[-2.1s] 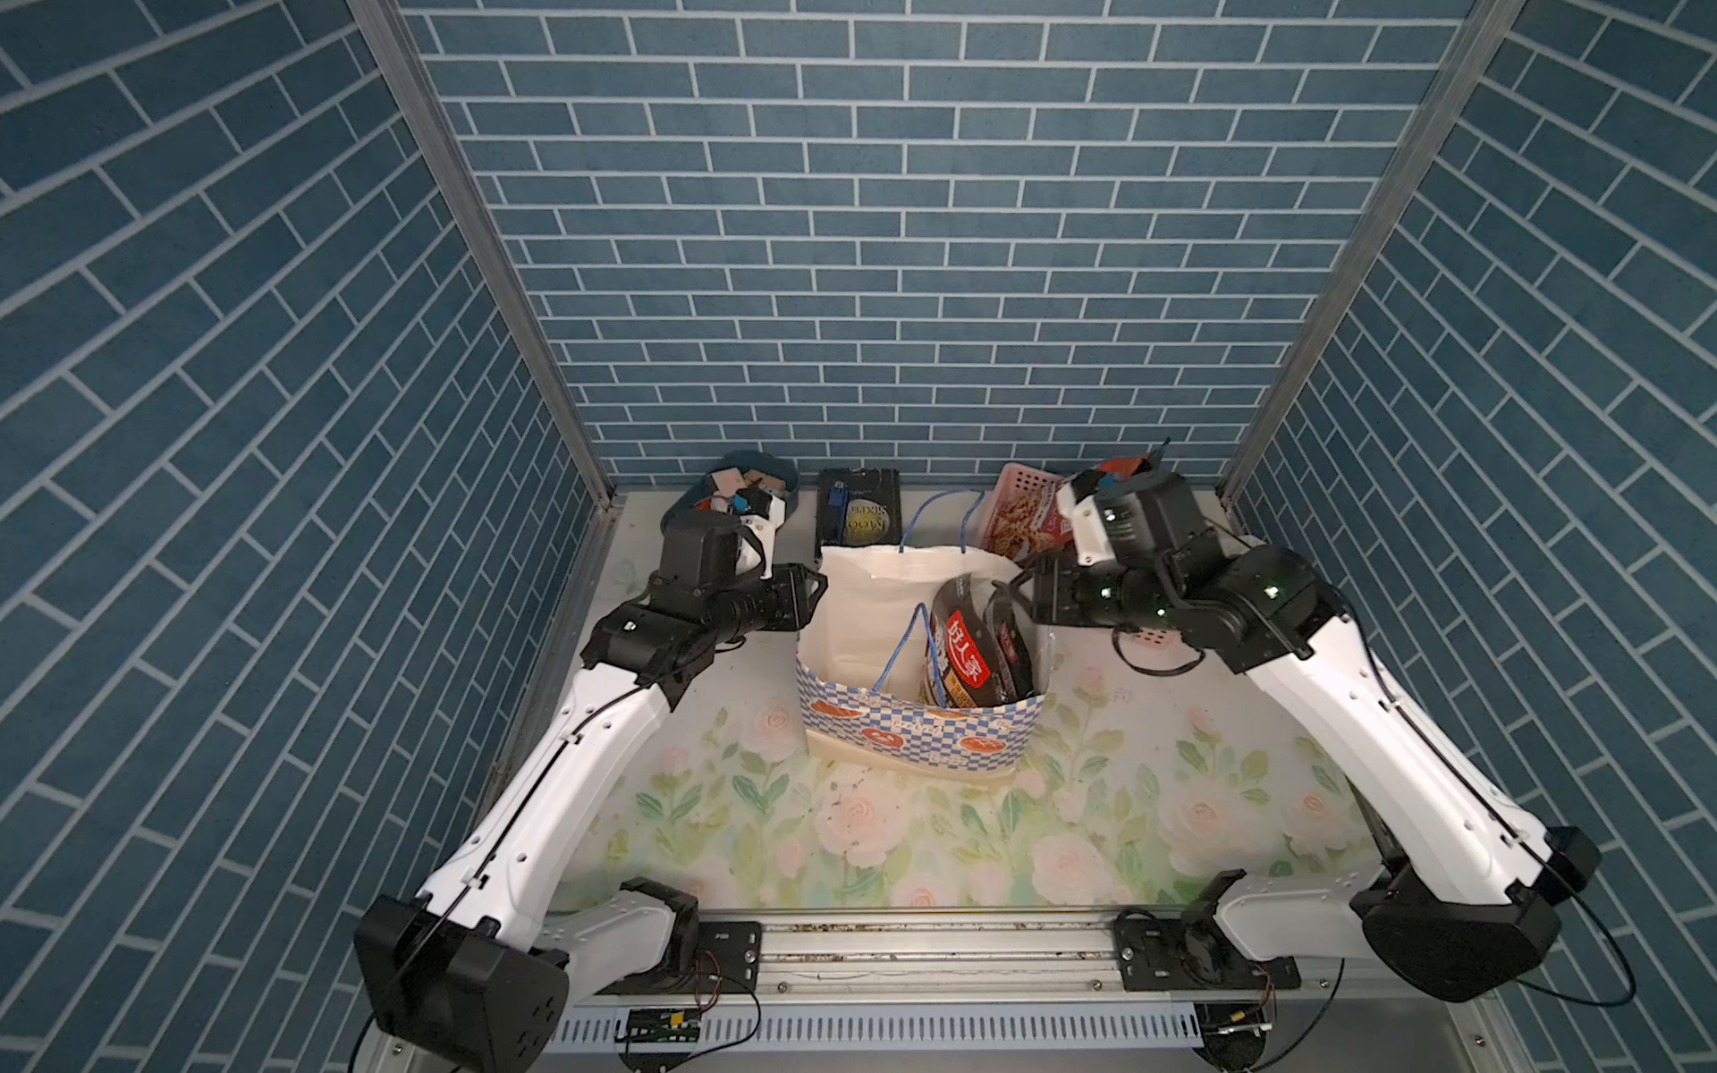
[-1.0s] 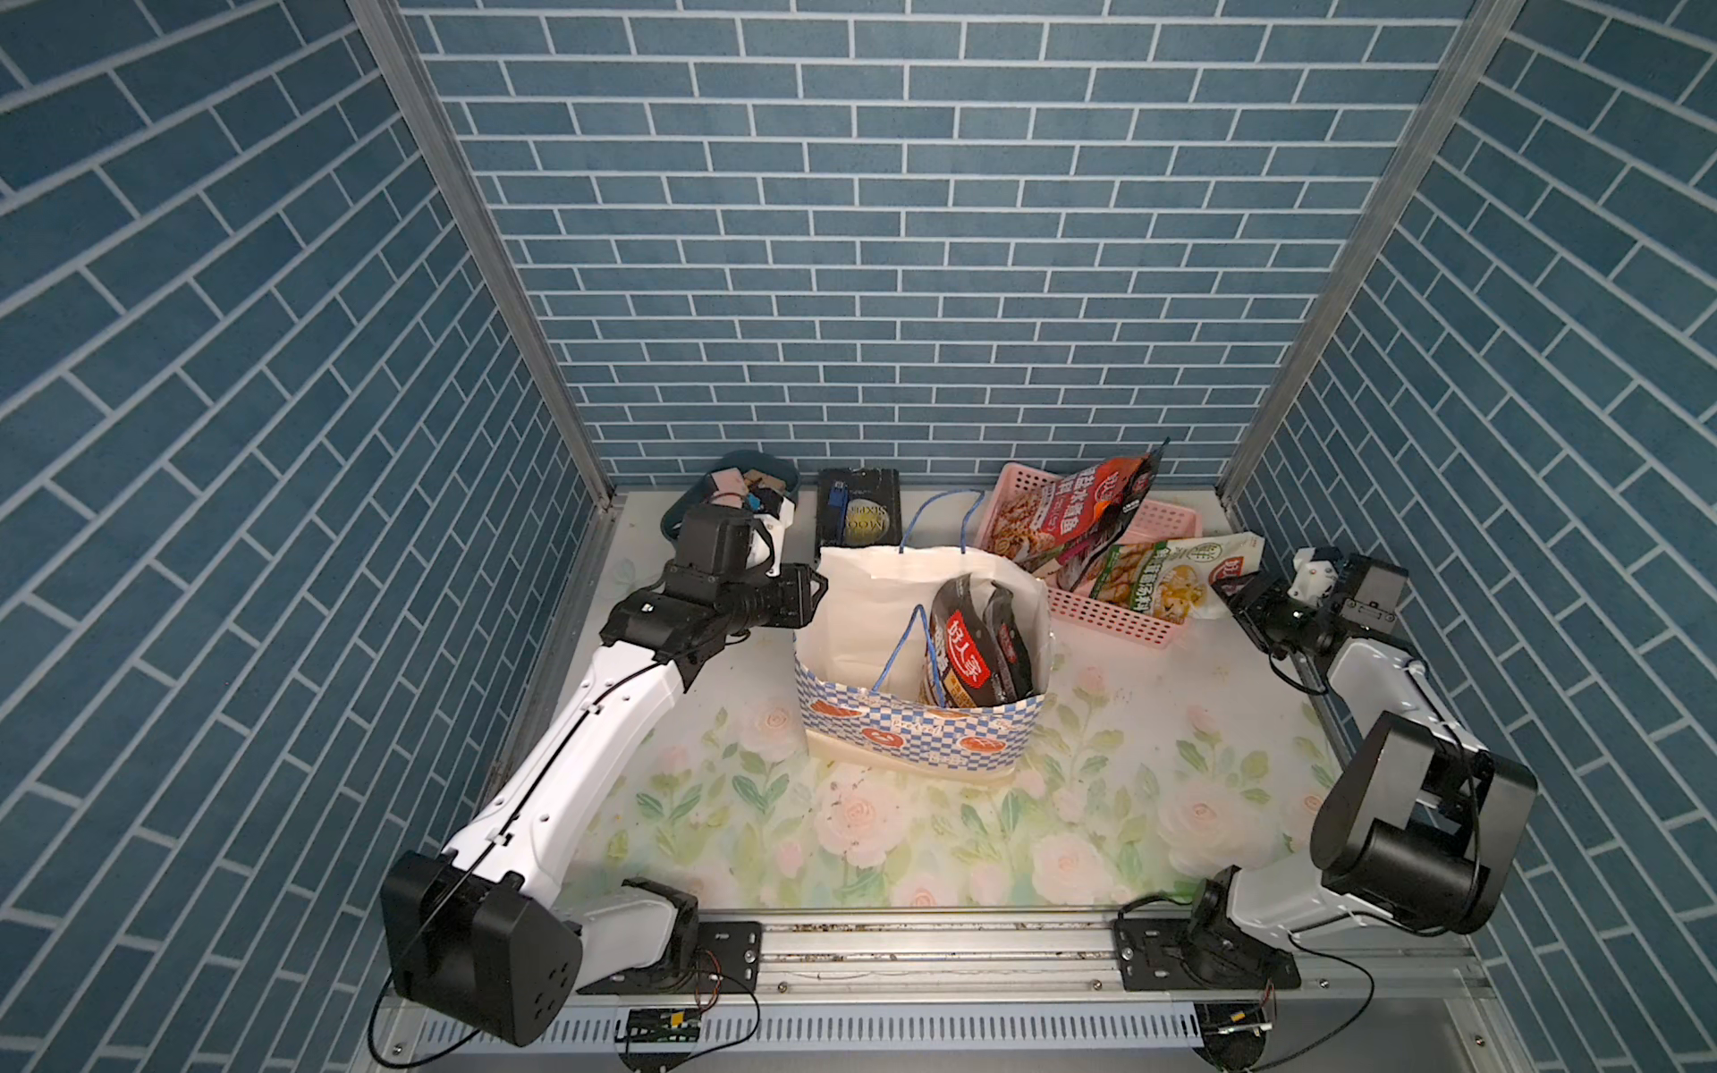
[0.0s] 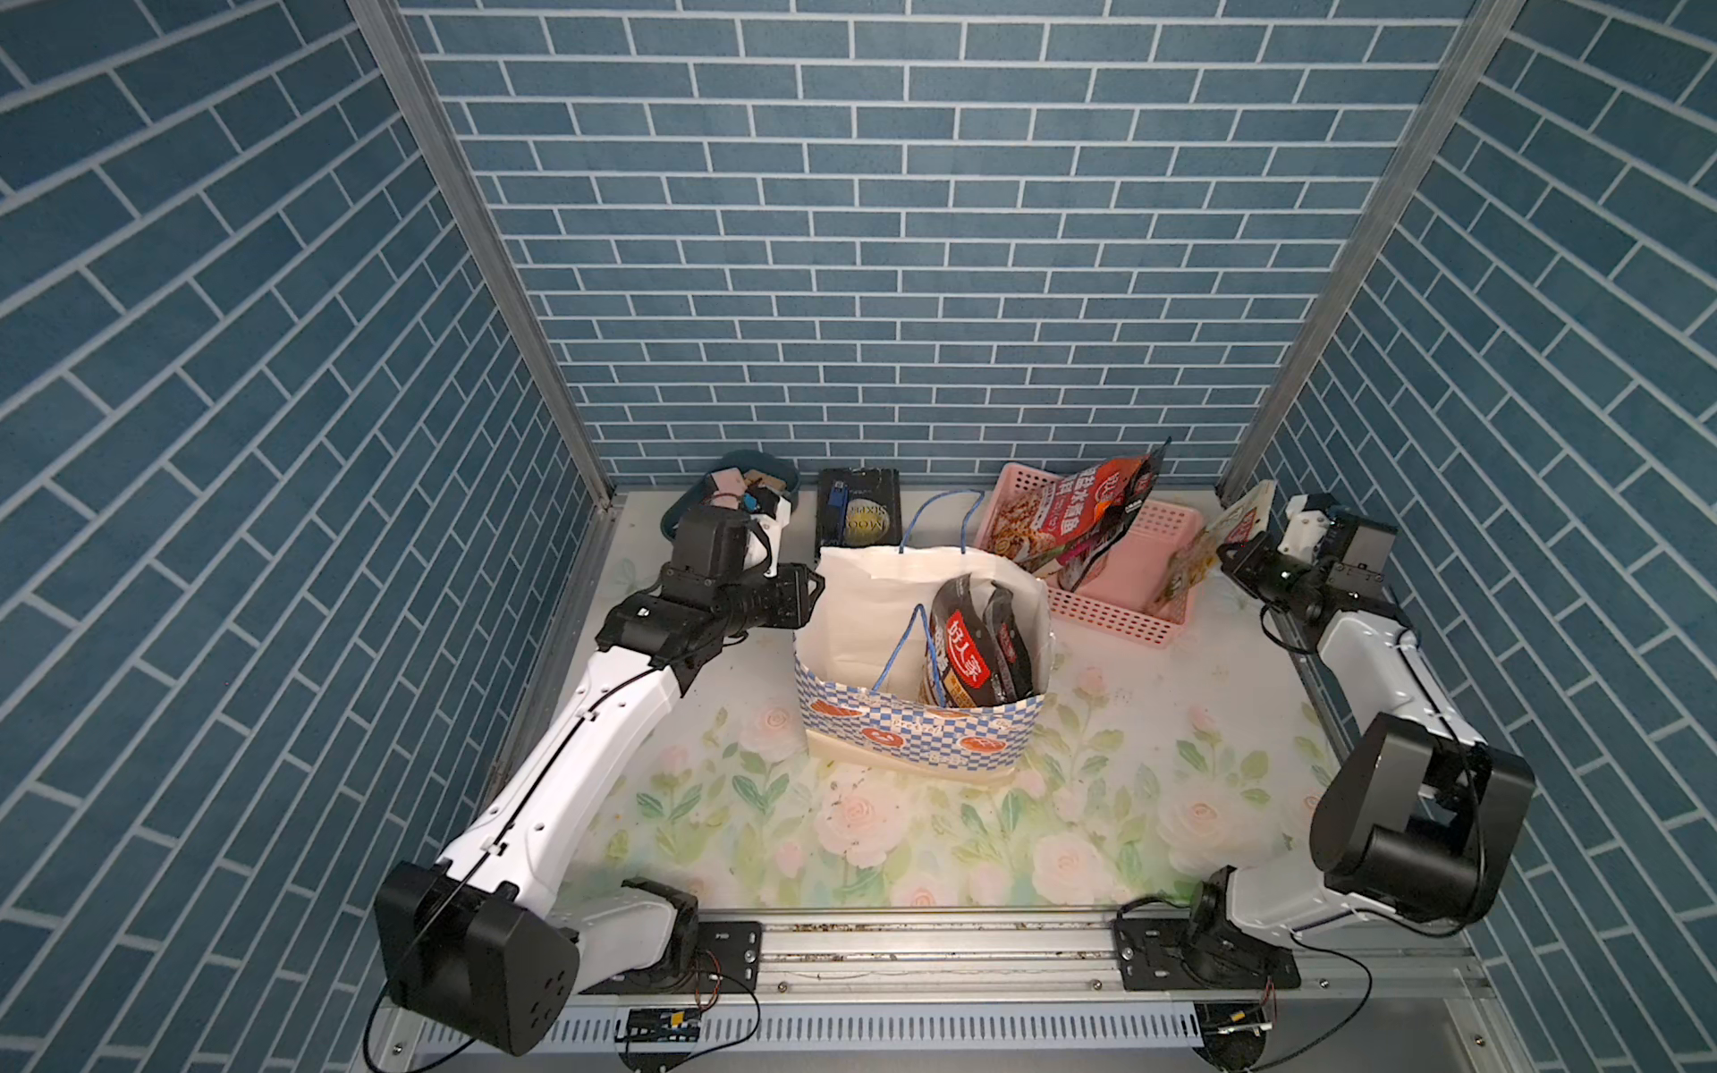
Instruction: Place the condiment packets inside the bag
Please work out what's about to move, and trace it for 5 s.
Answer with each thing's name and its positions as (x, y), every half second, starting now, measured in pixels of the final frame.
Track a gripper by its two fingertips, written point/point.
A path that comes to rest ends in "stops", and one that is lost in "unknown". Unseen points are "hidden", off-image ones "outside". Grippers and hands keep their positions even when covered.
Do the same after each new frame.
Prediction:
white and green condiment packet: (1215, 545) (1220, 458) (1078, 458) (959, 500) (961, 556) (963, 612) (920, 652) stops
robot's right gripper: (1223, 549)/(1224, 549) (1231, 434)/(1232, 434) (1064, 450)/(1064, 450) (955, 511)/(956, 510) (962, 582)/(963, 581) (969, 610)/(970, 609) (969, 610)/(998, 600) (1136, 503)/(1174, 523) (1107, 555)/(1141, 566) (1084, 569)/(1117, 575) (1099, 545)/(1131, 553)

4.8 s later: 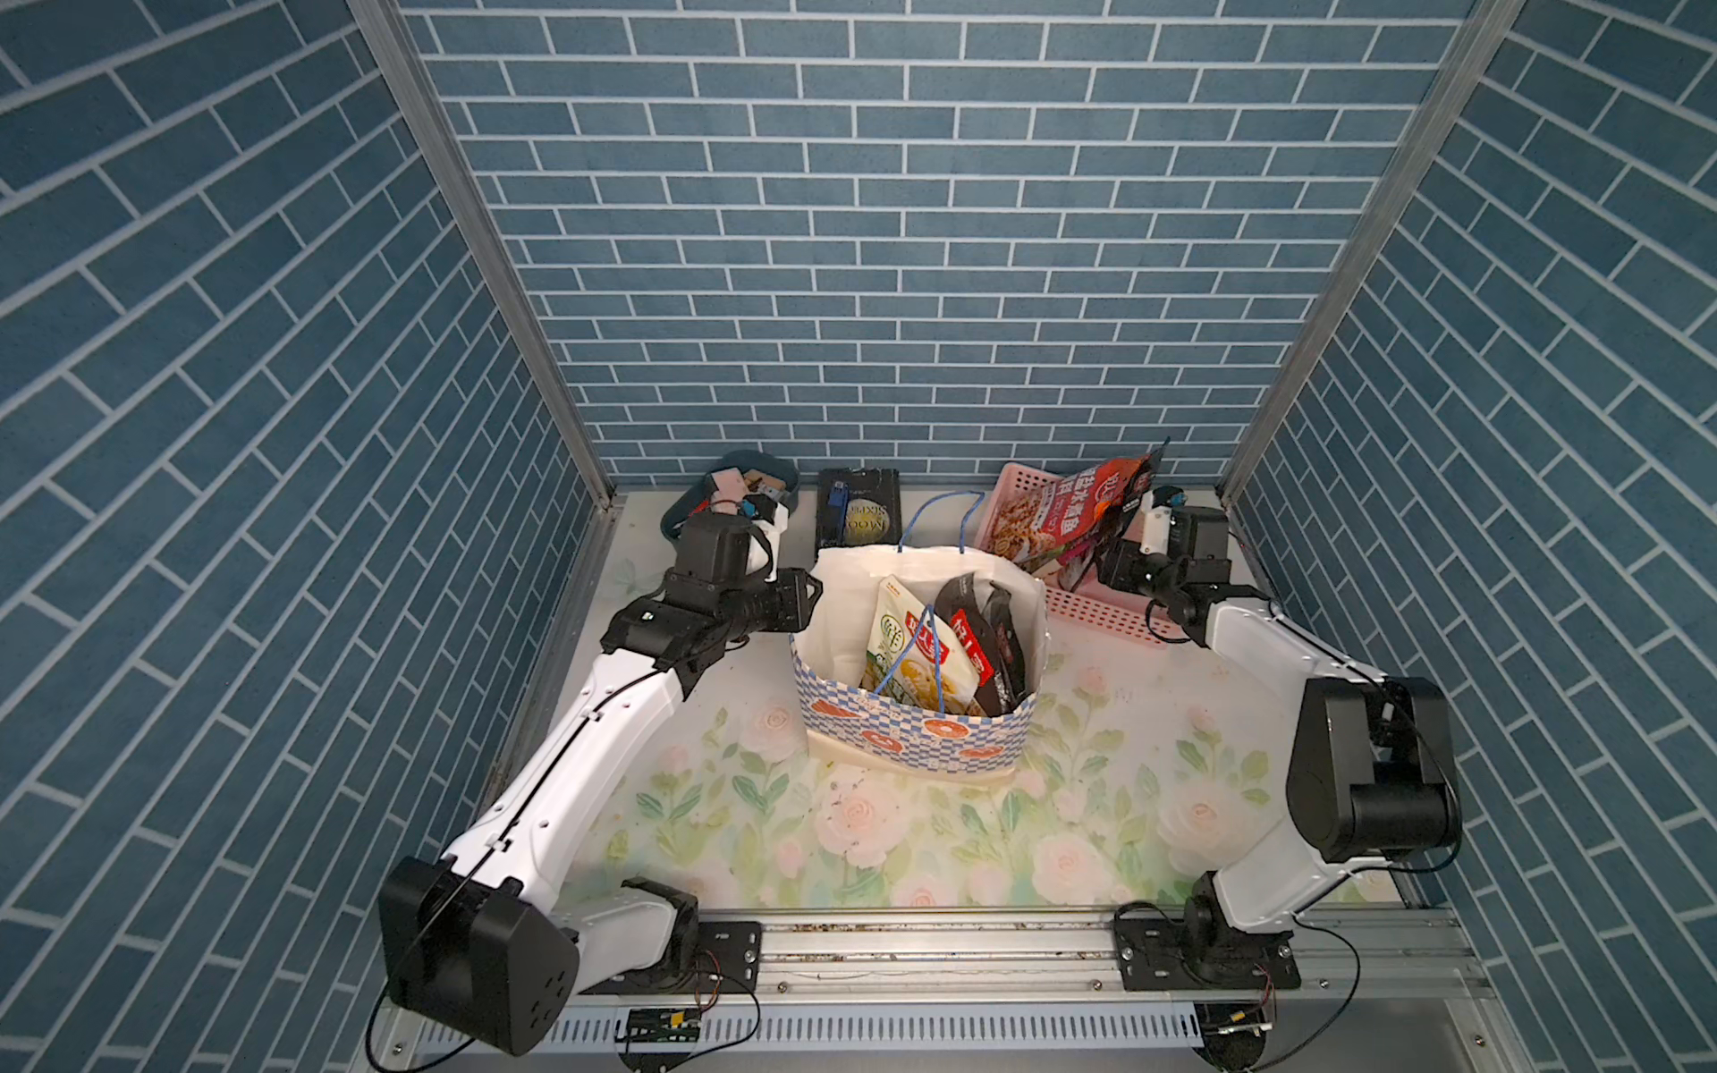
white and green condiment packet: (920, 655) (920, 655) (920, 655) (920, 655) (920, 655) (920, 655) (920, 655) (919, 661) (927, 667) (937, 673) (950, 673)
large dark green and white packet: (1113, 518) (1119, 512) (1150, 514) (1194, 486) (1116, 448) (959, 461) (860, 501) (874, 535) (878, 572) (880, 608) (911, 616)
robot's right gripper: (1095, 552)/(1126, 559) (1109, 531)/(1138, 541) (1131, 527)/(1132, 527) (1188, 504)/(1189, 504) (1082, 429)/(1083, 429) (903, 453)/(904, 453) (858, 512)/(858, 512) (887, 549)/(888, 549) (925, 598)/(926, 598) (921, 630)/(921, 629) (911, 634)/(911, 633)

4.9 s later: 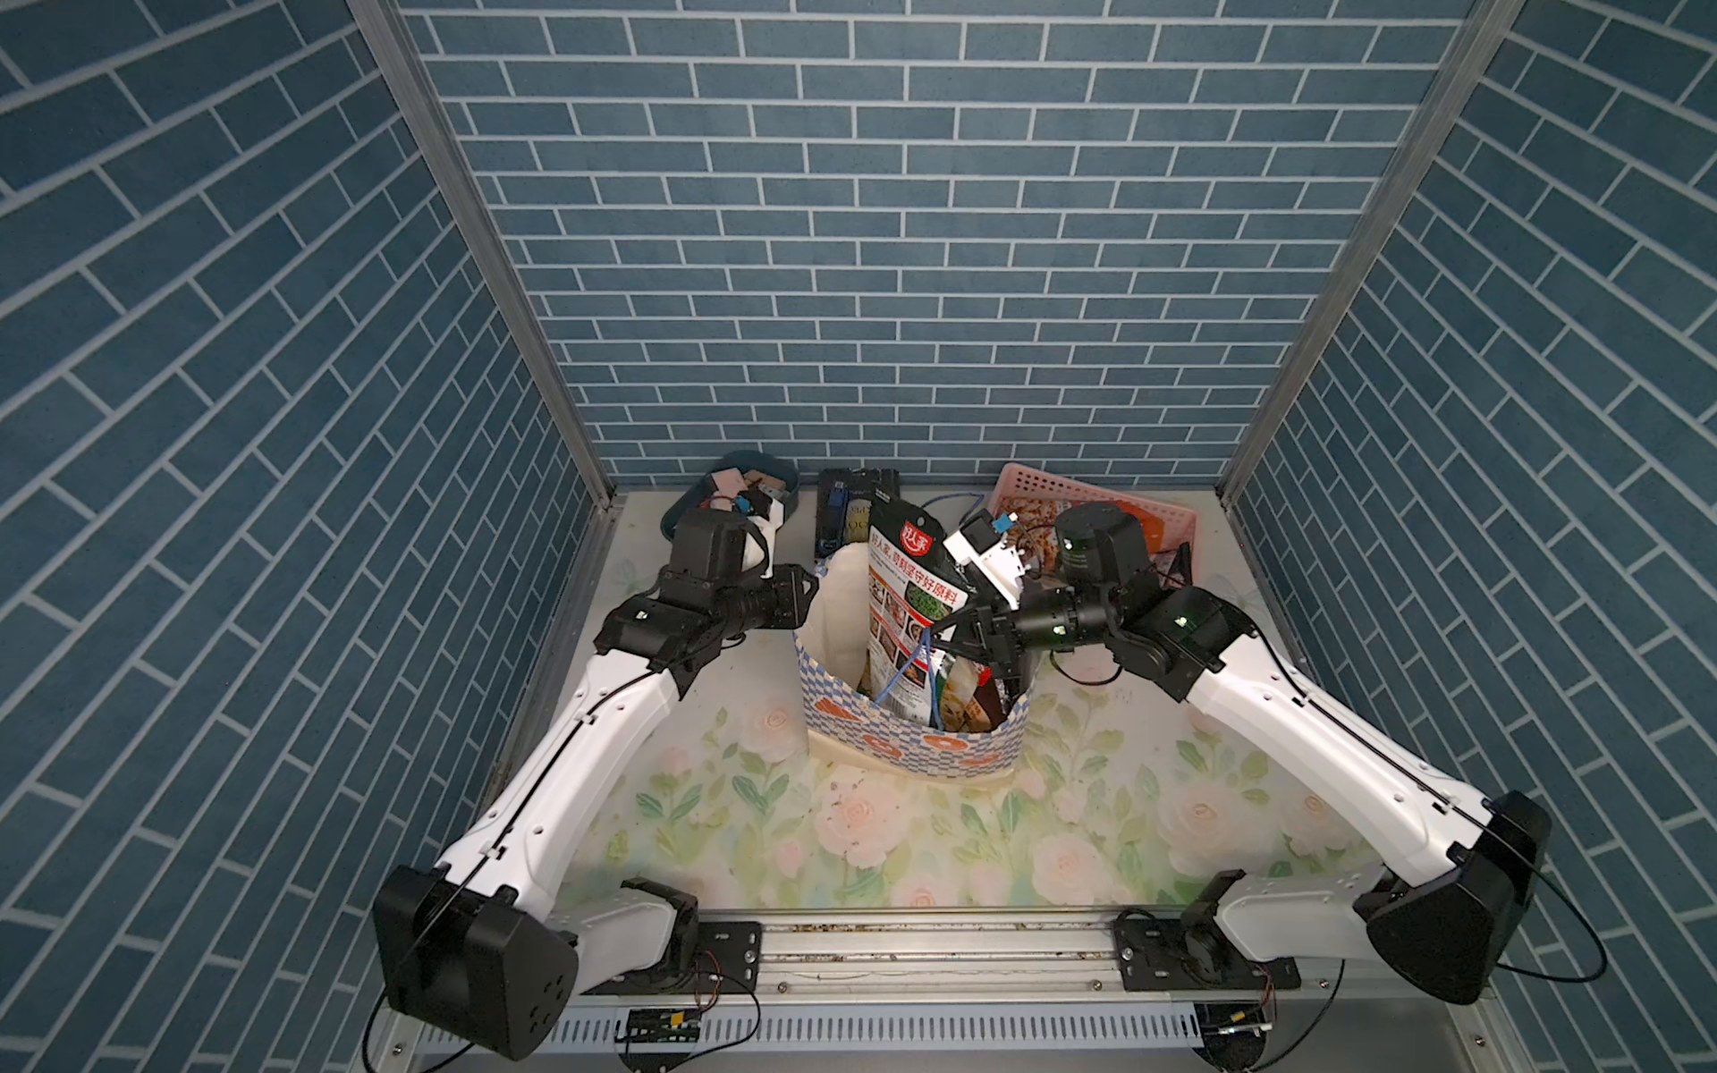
large dark green and white packet: (915, 614) (898, 625) (864, 643) stops
large orange-red condiment packet: (1078, 534) (1078, 534) (1078, 534) (1078, 534) (1078, 534) (1076, 530) (1085, 501) (1095, 440) (1026, 404) (909, 471) (886, 532)
robot's right gripper: (921, 638)/(922, 637) (891, 640)/(892, 639) (912, 597)/(943, 575) (1168, 539)/(1203, 558) (1152, 541)/(1178, 560) (1104, 532)/(1114, 549) (1103, 481)/(1103, 482) (1100, 404)/(1100, 405) (1025, 386)/(1026, 385) (901, 465)/(901, 464) (860, 535)/(860, 534)

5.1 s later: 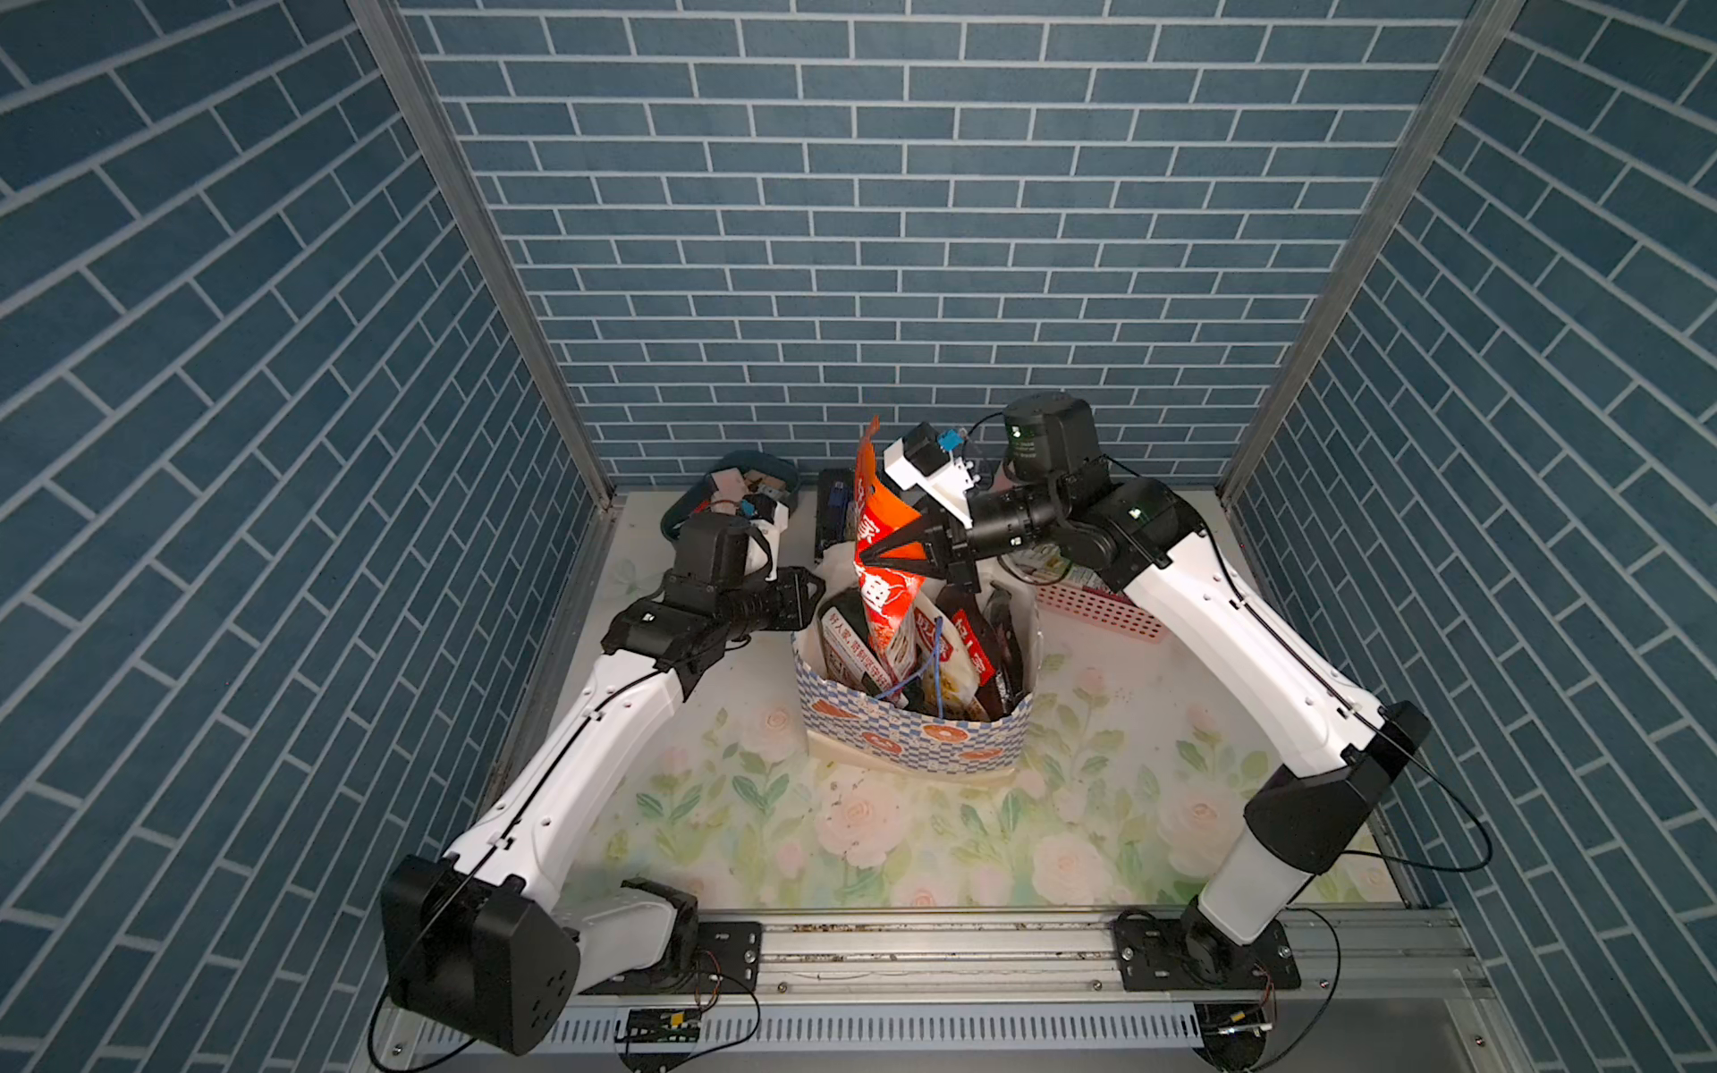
large orange-red condiment packet: (891, 550) (873, 574) (861, 595) (863, 617) (875, 633) (875, 633) (874, 638) (860, 636) stops
robot's right gripper: (862, 560)/(862, 559) (867, 572)/(867, 571) (857, 615)/(857, 615) (849, 622)/(857, 598) (872, 576)/(899, 536) (887, 593)/(923, 572) (864, 647)/(899, 630) (852, 647)/(853, 647) (823, 643)/(842, 639) (833, 591)/(885, 578) (999, 522)/(1048, 528)

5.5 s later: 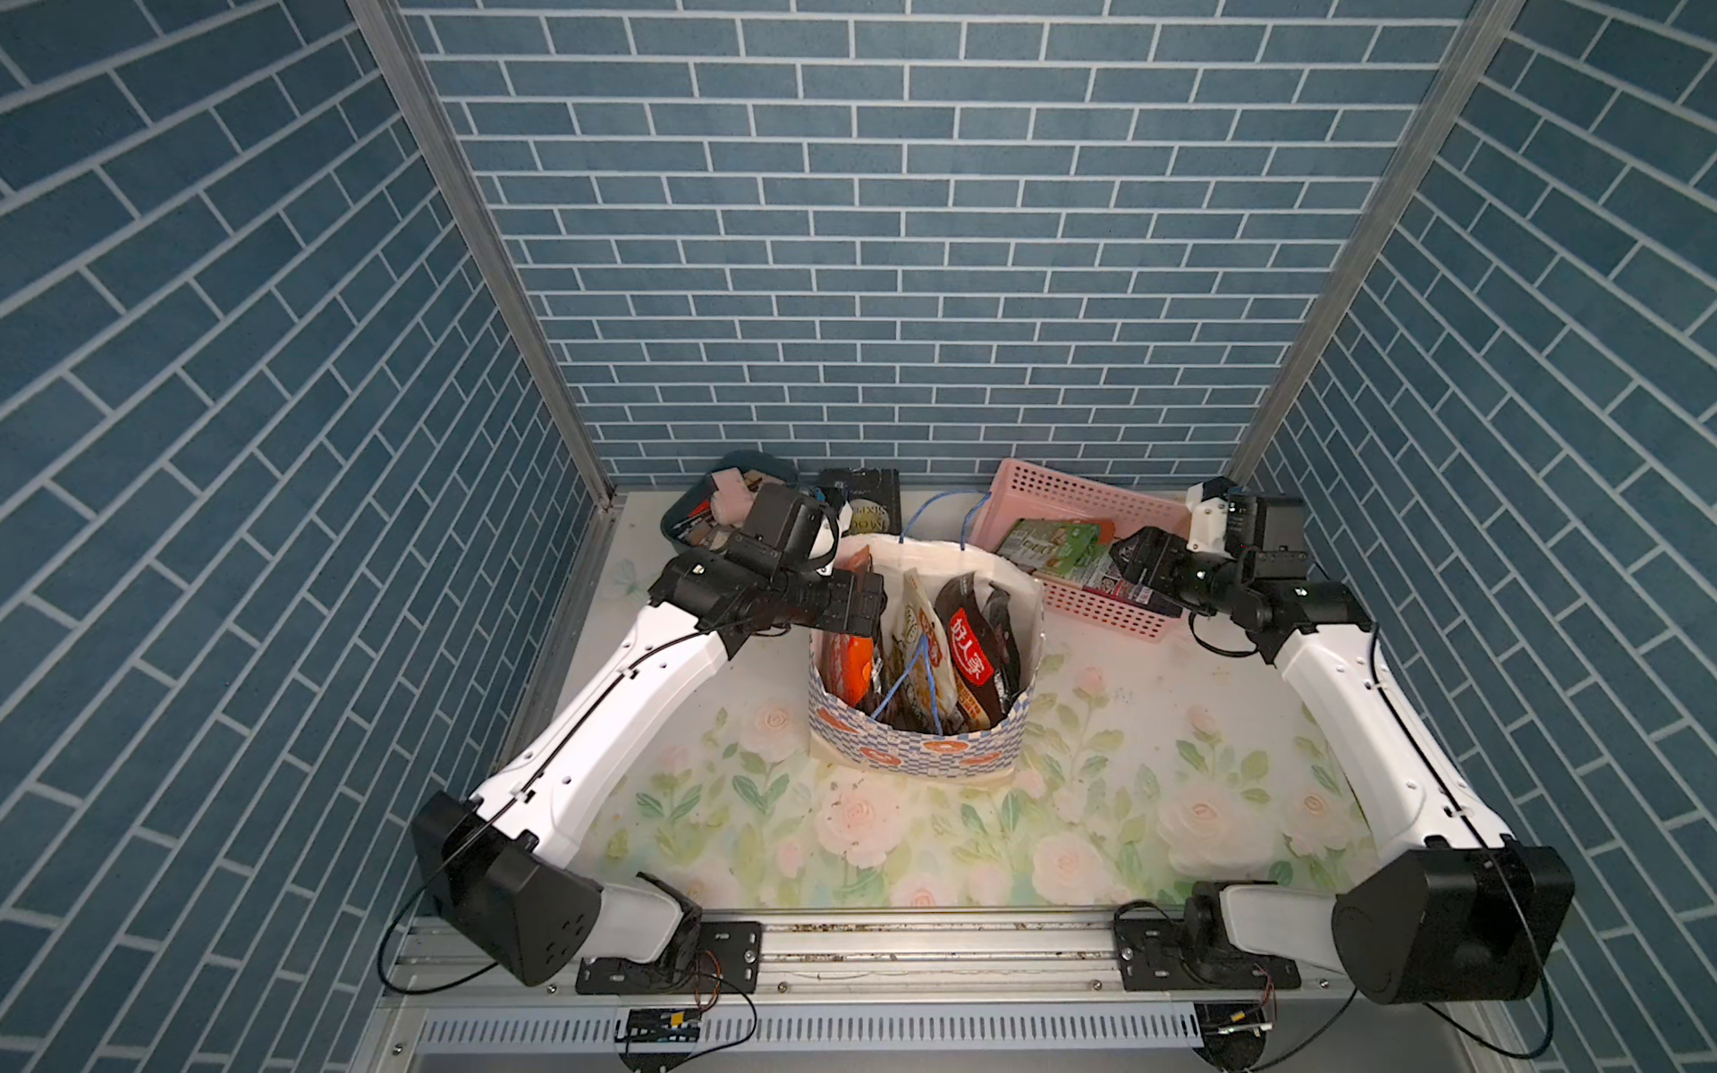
small light green packet: (1052, 547) (1052, 547) (1052, 547) (1051, 547) (1049, 547) (1047, 540) (1094, 484) (1039, 469) (935, 523) (905, 587) (897, 649)
robot's left gripper: (815, 592)/(883, 604) (773, 607)/(845, 625) (776, 586)/(849, 602) stops
robot's right gripper: (1114, 550)/(1159, 571) (1129, 565)/(1169, 589) (1104, 536)/(1129, 555) (1060, 528)/(1081, 547) (1063, 527)/(1084, 545) (1048, 536)/(1059, 546) (1075, 498)/(1075, 499) (1054, 443)/(1054, 443) (916, 514)/(916, 514) (908, 583)/(909, 583) (878, 591)/(893, 591)

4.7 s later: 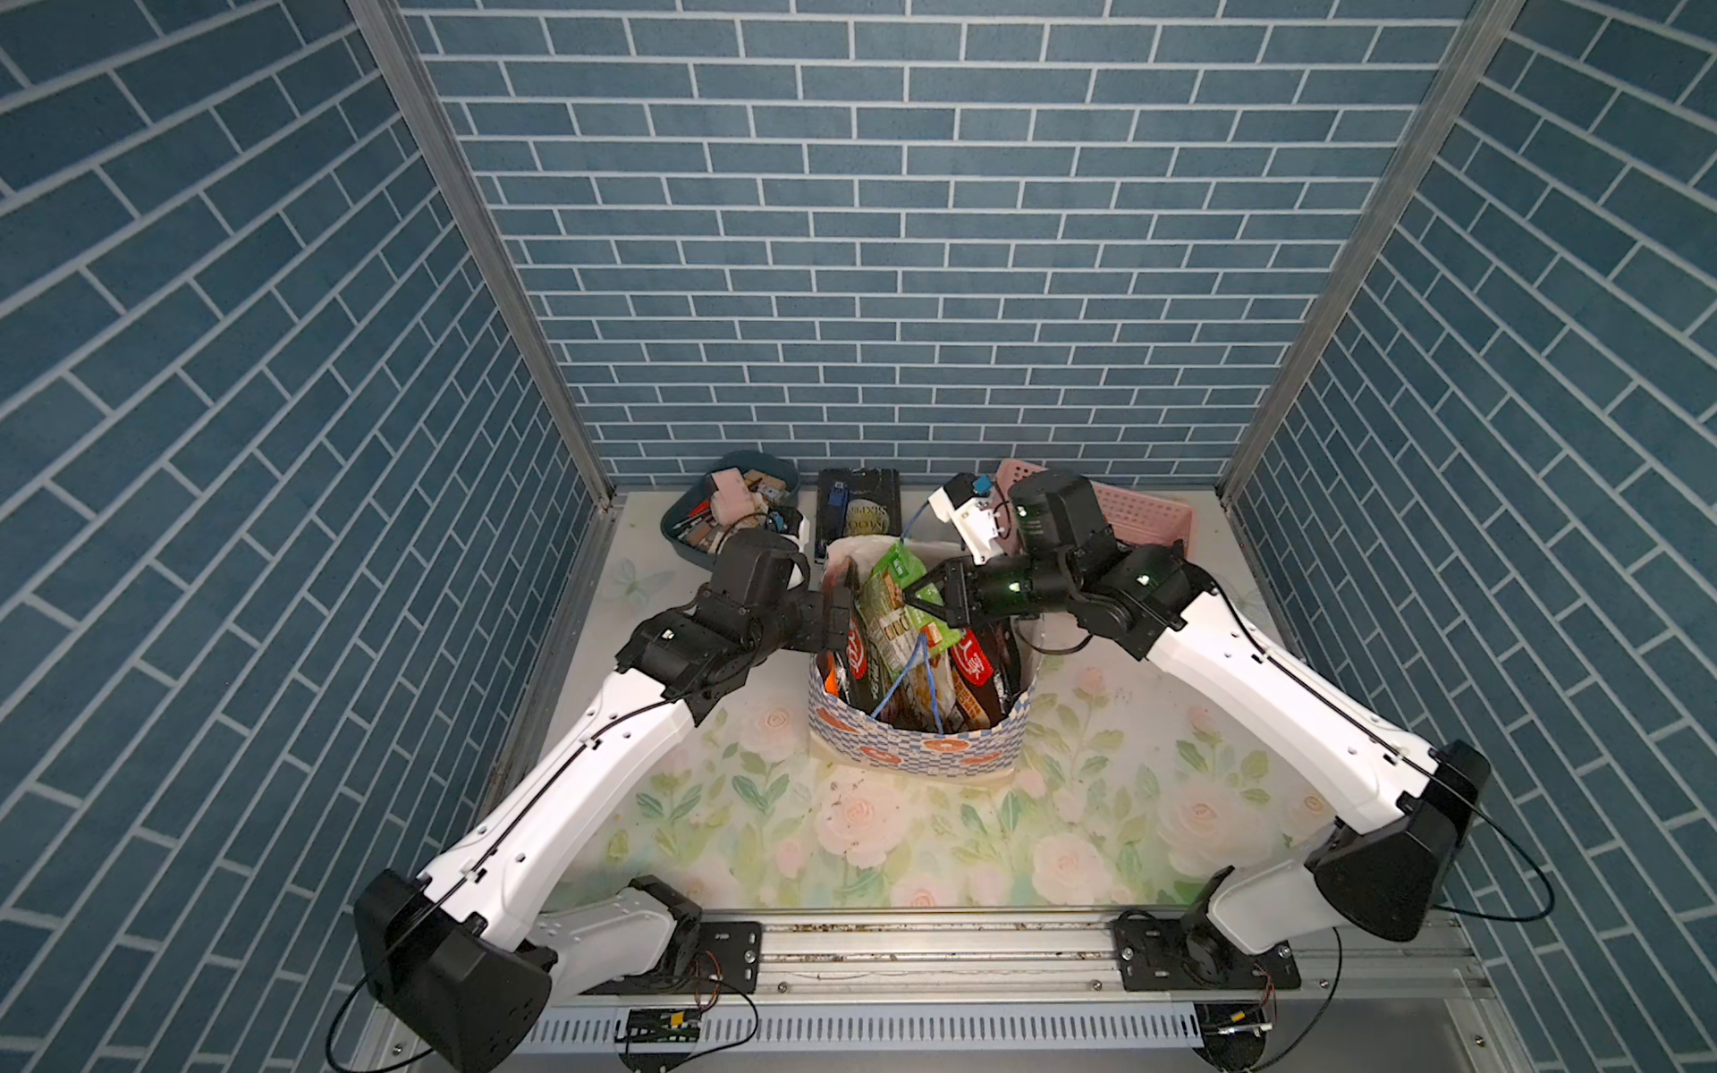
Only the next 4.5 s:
small light green packet: (909, 609) (888, 676) stops
small orange and green packet: hidden hidden (1065, 542) (1064, 542) (1059, 535) (1080, 503) (1011, 456) (963, 544) (927, 630) (907, 676)
robot's right gripper: (904, 596)/(908, 595) (897, 561)/(916, 561) (1099, 512)/(1127, 529) (1079, 538)/(1097, 558) (1074, 539)/(1074, 539) (1101, 469)/(1101, 470) (1039, 448)/(1040, 448) (935, 543)/(936, 542) (910, 592)/(912, 591) (962, 533)/(987, 531)

